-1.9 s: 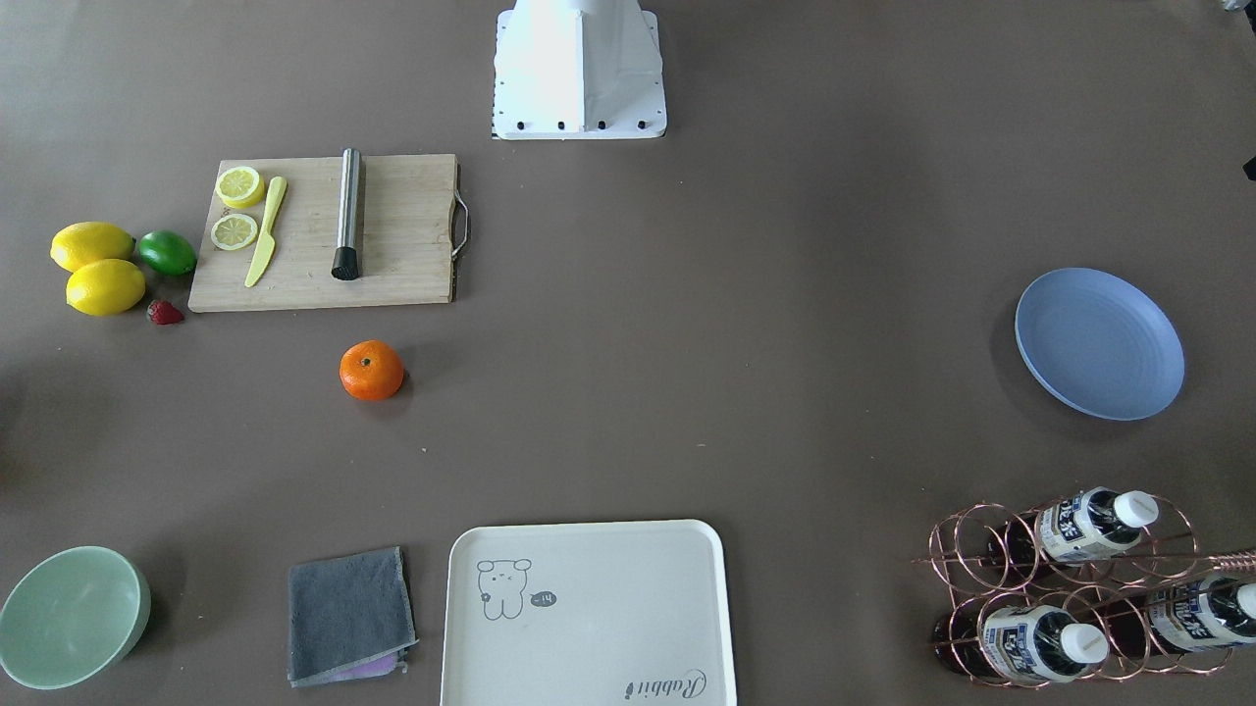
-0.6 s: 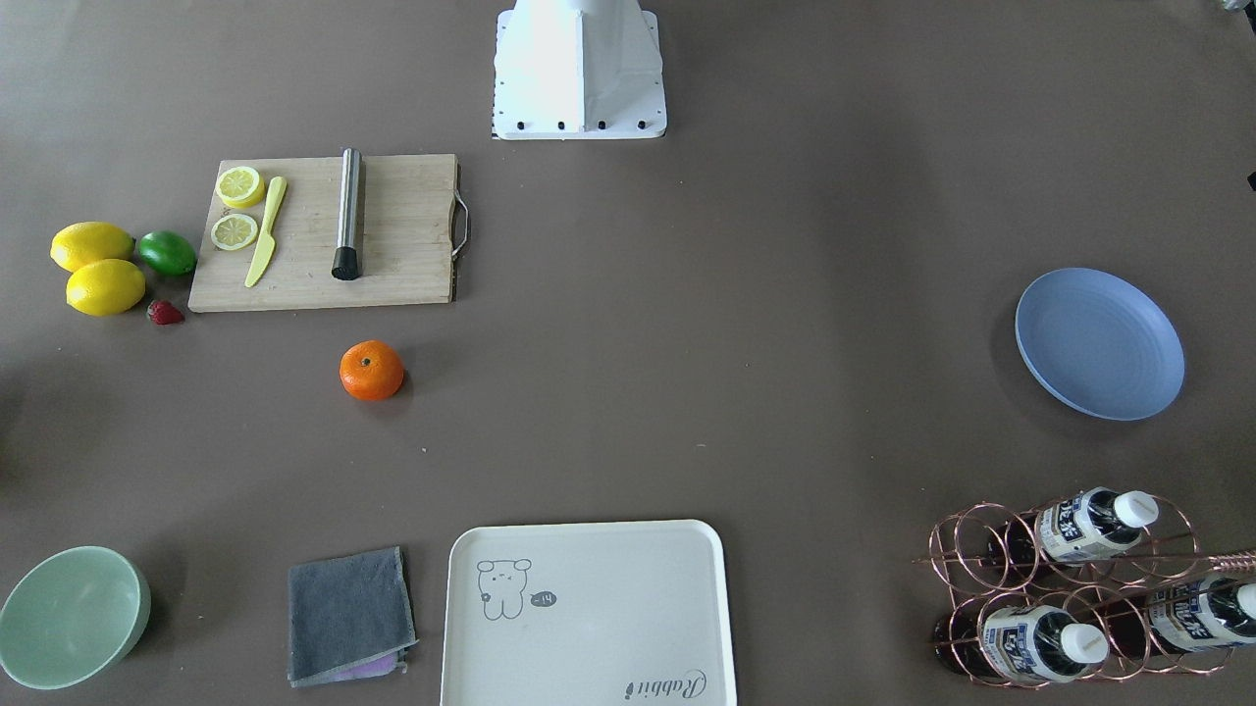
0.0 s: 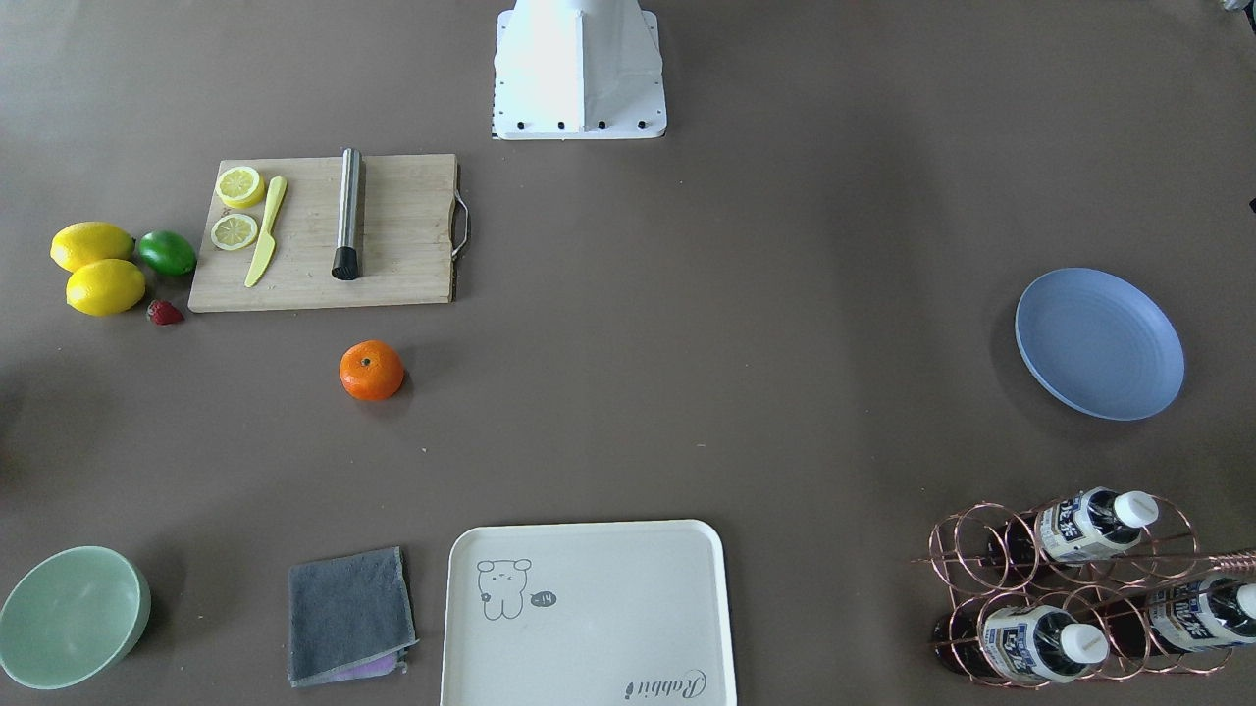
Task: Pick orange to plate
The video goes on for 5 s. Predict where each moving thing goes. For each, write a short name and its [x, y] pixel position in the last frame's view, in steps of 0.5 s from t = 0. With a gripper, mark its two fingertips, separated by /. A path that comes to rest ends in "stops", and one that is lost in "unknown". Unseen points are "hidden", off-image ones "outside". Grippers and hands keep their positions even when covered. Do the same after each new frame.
robot's left gripper: outside outside outside/[1247, 209] outside/[1234, 202] outside/[1234, 202] outside/[1236, 196] outside/[1241, 206] outside/[1232, 288] [1229, 328]/[1167, 320] [1199, 340]/[1146, 334] [1173, 341]/[1159, 339]

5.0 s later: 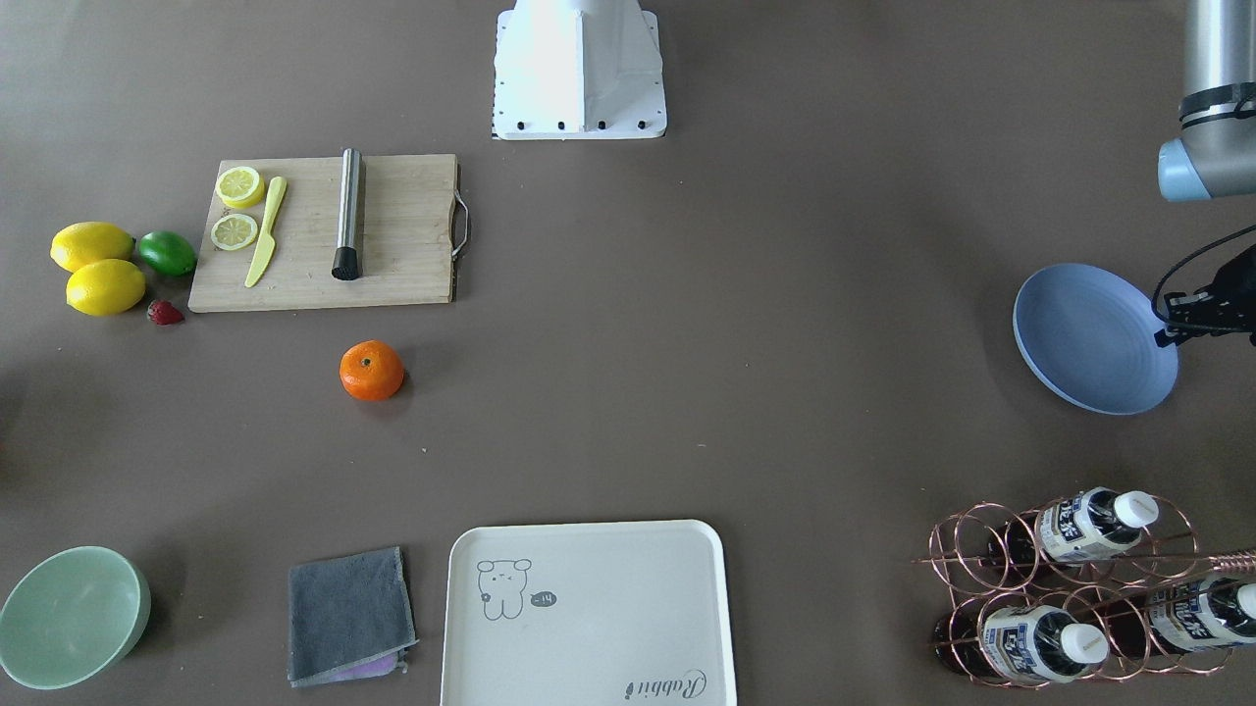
blue plate: [1095, 339] [977, 329] [858, 319] [726, 301] [597, 279] [567, 264] stops
orange: [371, 371] [371, 371] [371, 371] [371, 371] [371, 371] [371, 371] [379, 369] [389, 368] [419, 352] [506, 295] [532, 273]
robot's left gripper: [1174, 341]/[1157, 339] [1136, 338]/[1133, 338] [981, 311]/[979, 311] [785, 292]/[782, 292] [670, 257]/[668, 257] [638, 243]/[636, 243] [640, 244]/[638, 244] [657, 248]/[632, 250] [686, 254]/[638, 259] [729, 268]/[674, 272] [748, 276]/[692, 279]
robot's right gripper: outside outside [93, 279]/[11, 291] [274, 296]/[196, 305] [362, 324]/[289, 331] [392, 358]/[320, 363] [407, 372]/[336, 377] [410, 380]/[347, 385] [438, 364]/[383, 368] [535, 301]/[482, 302] [578, 269]/[529, 269]

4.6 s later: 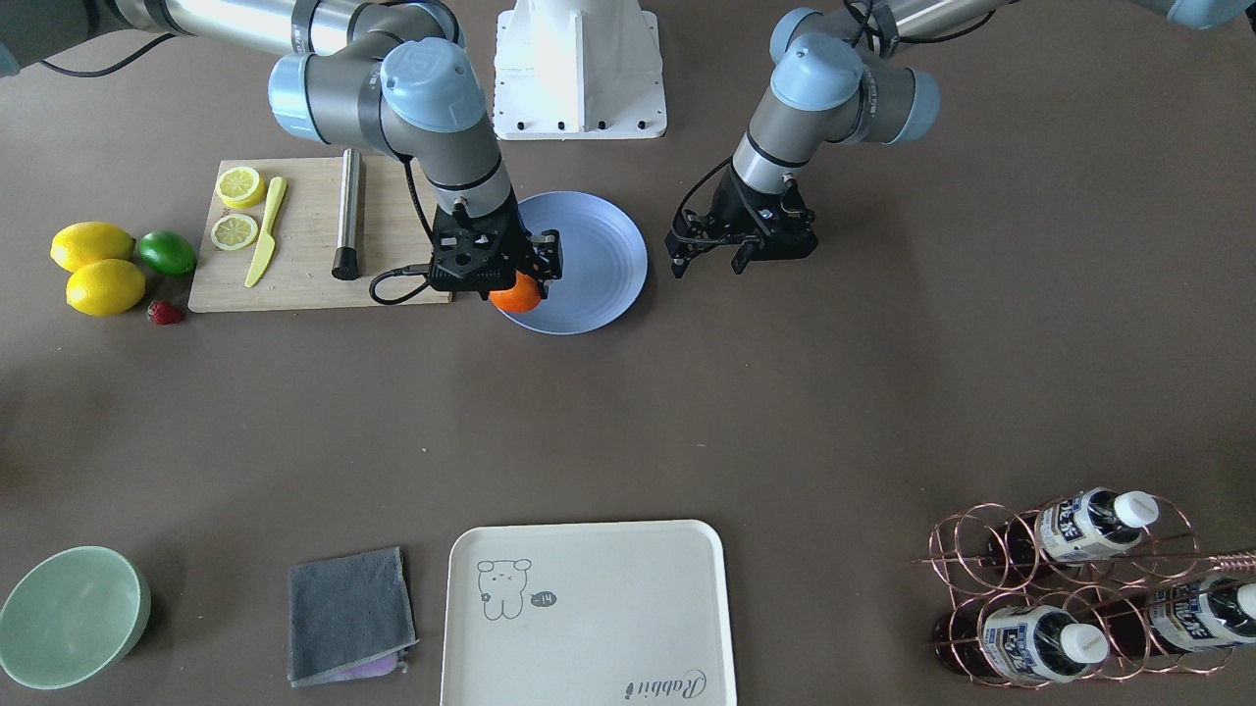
orange: [516, 288] [535, 271] [553, 255] stops
robot's left gripper: [735, 270]/[679, 274] [748, 276]/[692, 280] [748, 276]/[692, 279] [802, 291]/[744, 294] [1005, 311]/[942, 309] [1192, 285]/[1127, 278] outside/[1235, 247] outside outside outside outside
robot's right gripper: [544, 295]/[492, 296] [580, 268]/[530, 268] [590, 261]/[530, 262] [522, 262]/[451, 263] [220, 305]/[133, 320] outside outside outside outside outside outside

